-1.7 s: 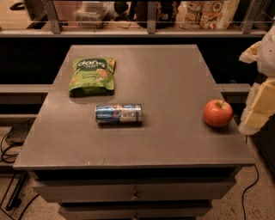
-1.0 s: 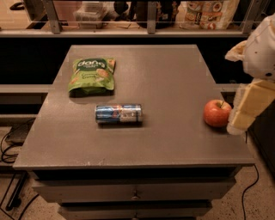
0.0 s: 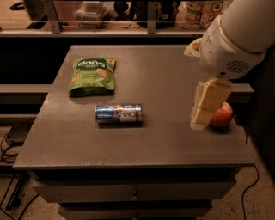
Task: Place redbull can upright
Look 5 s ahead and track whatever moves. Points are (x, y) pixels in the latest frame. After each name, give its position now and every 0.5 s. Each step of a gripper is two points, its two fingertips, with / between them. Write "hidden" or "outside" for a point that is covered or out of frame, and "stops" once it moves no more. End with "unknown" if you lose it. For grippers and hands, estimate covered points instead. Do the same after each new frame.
robot gripper: (197, 127)/(186, 52) (177, 130)/(162, 59) (156, 133)/(138, 65) (146, 135)/(132, 68) (136, 135)/(125, 71) (132, 135)/(123, 72) (137, 135)/(128, 73) (137, 137)/(128, 75) (132, 139)/(122, 79) (125, 138)/(116, 85) (120, 133)/(113, 94)

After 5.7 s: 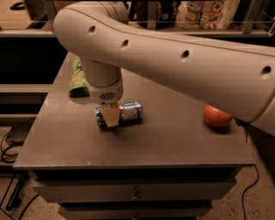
blue and silver Red Bull can: (119, 113) (121, 109) (124, 104) (125, 98) (122, 93) (120, 90) (119, 89) (118, 91) (119, 95) (119, 100) (118, 104)
robot gripper: (113, 126)/(109, 106) (115, 121)/(112, 101) (116, 115)/(114, 96) (119, 109)/(115, 87) (115, 102)/(113, 80) (115, 100)/(112, 77) (114, 99)/(112, 76) (114, 101)/(114, 77) (115, 103)/(119, 79) (115, 107)/(120, 84) (114, 110)/(119, 88)

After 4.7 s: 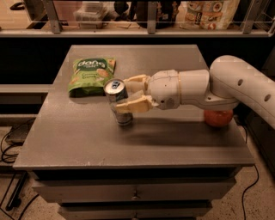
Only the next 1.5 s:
robot gripper: (114, 109)/(120, 86) (114, 109)/(120, 87) (116, 120)/(124, 79) (119, 131)/(128, 73)

